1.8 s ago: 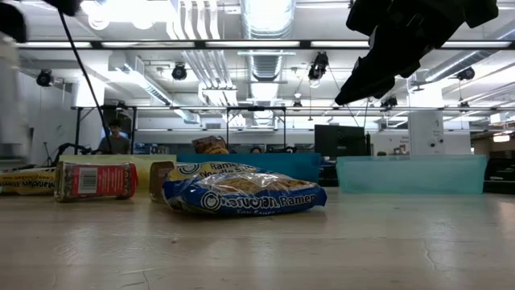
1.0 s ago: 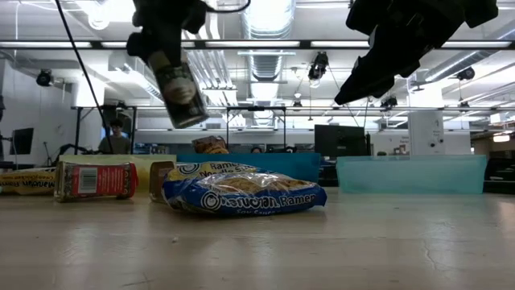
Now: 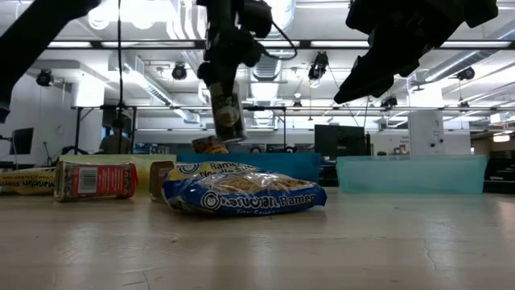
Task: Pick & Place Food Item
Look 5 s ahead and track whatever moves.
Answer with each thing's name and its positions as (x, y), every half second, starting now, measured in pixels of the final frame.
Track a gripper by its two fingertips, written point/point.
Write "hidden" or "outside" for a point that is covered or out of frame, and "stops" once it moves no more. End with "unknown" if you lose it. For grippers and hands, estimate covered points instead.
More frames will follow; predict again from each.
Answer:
garlic spice jar: (227, 110) (221, 126) (222, 137) (221, 145) (226, 152) (229, 155) stops
robot's left gripper: (216, 104)/(225, 97) (214, 115)/(220, 109) (213, 131)/(219, 125) (215, 135)/(221, 128) (219, 144)/(224, 138) (224, 146)/(229, 140) (216, 154)/(217, 148) (222, 152)/(224, 147) (222, 144)/(224, 138) (216, 130)/(219, 125) (209, 109)/(214, 103)
robot's right gripper: (342, 92)/(336, 103) (340, 89)/(334, 100) (336, 80)/(330, 91) (337, 81)/(331, 92) (339, 80)/(332, 92) (339, 81)/(332, 93) (347, 81)/(338, 94) (350, 84)/(340, 97) (353, 87)/(344, 100) stops

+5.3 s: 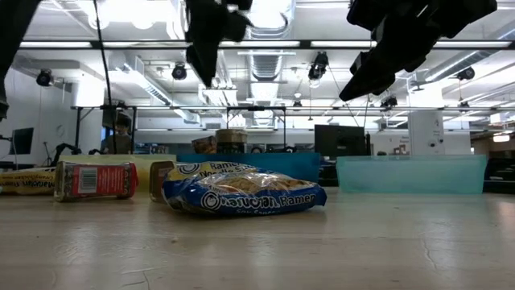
robot's left gripper: (208, 85)/(211, 76) (198, 48)/(204, 26) (177, 79)/(183, 59) (159, 84)/(144, 68) (145, 113)/(140, 112) (96, 122)/(121, 124) (85, 129)/(108, 142) (88, 134)/(109, 151) (77, 139)/(95, 158) (83, 155)/(98, 169) (77, 166)/(90, 178)
robot's right gripper: (351, 88)/(342, 100) (333, 84)/(327, 97) (299, 112)/(295, 117) (304, 85)/(304, 89) (325, 70)/(325, 83) (333, 72)/(330, 87) (337, 72)/(332, 86) (339, 72)/(333, 85) stops

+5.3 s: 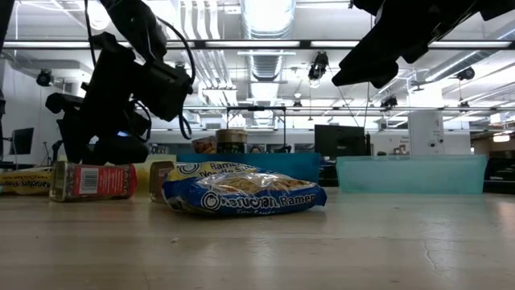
yellow ramen packet: (44, 181) (44, 180) (51, 172) (76, 155) (100, 137) (128, 108) (140, 107) (141, 127) (142, 147) (142, 155) (142, 160)
robot's left gripper: (74, 166)/(87, 179) (78, 173)/(78, 174) (74, 163)/(74, 163) (90, 129)/(90, 129) (112, 114)/(112, 114) (135, 79)/(135, 79) (150, 78)/(150, 78) (136, 105)/(136, 105) (155, 130)/(155, 130) (155, 146)/(155, 146) (165, 150)/(165, 150)
robot's right gripper: (341, 70)/(334, 84) (341, 70)/(334, 84) (341, 70)/(334, 84) (341, 70)/(334, 84) (342, 71)/(335, 85) (342, 71)/(335, 85) (342, 71)/(334, 85) (341, 71)/(334, 85) (342, 72)/(334, 84) (324, 44)/(315, 56) (311, 48)/(306, 59)

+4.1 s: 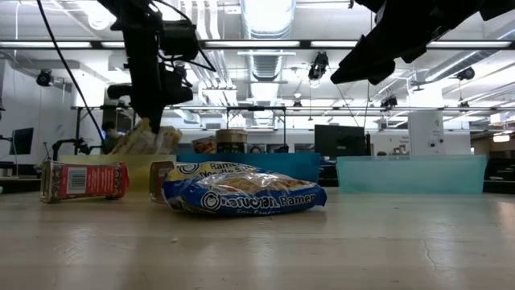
yellow ramen packet: (142, 151) (142, 156) (142, 161) (143, 164) (146, 164) stops
robot's left gripper: (155, 133)/(155, 133) (159, 148)/(159, 148) (161, 154)/(161, 154) (165, 156)/(165, 156) (166, 156)/(170, 156) (166, 154)/(179, 154) (156, 139)/(169, 137) (133, 132)/(141, 125) (132, 132)/(143, 124) (131, 133)/(143, 124) (126, 131)/(143, 107)
robot's right gripper: (340, 69)/(332, 81) (318, 43)/(311, 55) (311, 49)/(305, 59) (304, 47)/(300, 57) (307, 57)/(304, 66) (307, 57)/(303, 66) (311, 63)/(307, 71) (311, 63)/(307, 72) (312, 65)/(309, 75) stops

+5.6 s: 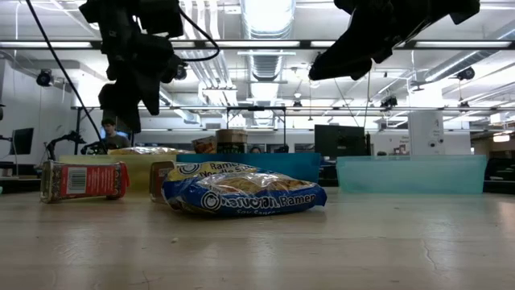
red smoked paprika tin: (84, 181) (84, 181) (84, 181) (84, 181) (84, 181) (84, 181) (84, 181) (80, 169) (108, 114) (151, 41) (149, 35)
robot's left gripper: (138, 132)/(155, 115) (146, 130)/(160, 111) (146, 129)/(155, 105) (106, 142)/(120, 120) (92, 143)/(102, 135) (89, 159)/(95, 160) (88, 186)/(86, 196) (81, 195)/(81, 196) (111, 159)/(109, 130) (179, 70)/(159, 8) (177, 68)/(151, 5)
robot's right gripper: (315, 69)/(311, 78) (316, 68)/(312, 78) (316, 68)/(312, 78) (317, 69)/(312, 79) (316, 68)/(312, 78) (317, 66)/(312, 78) (318, 64)/(314, 76) (317, 61)/(312, 74) (318, 54)/(307, 60) outside (237, 1)/(221, 13)

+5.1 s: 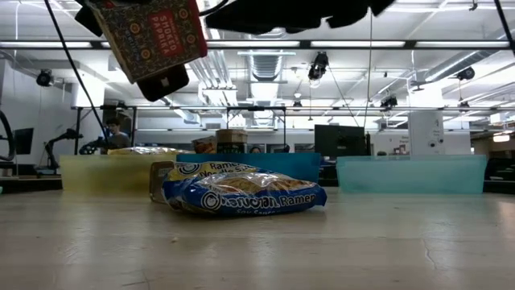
red smoked paprika tin: (148, 34) (142, 31) (126, 16) (113, 2) (113, 1) (110, 0) (108, 0) (110, 0) (115, 0) (118, 0) (119, 0)
robot's left gripper: (175, 69)/(149, 5) (171, 67)/(141, 3) (157, 48)/outside (143, 26)/outside (146, 18)/outside (143, 14)/outside (138, 11)/outside (144, 20)/outside (139, 23)/outside (130, 44)/outside (125, 43)/outside
robot's right gripper: (228, 14)/(207, 22) (188, 21)/(173, 28) outside outside outside outside outside outside outside outside outside/(160, 6)

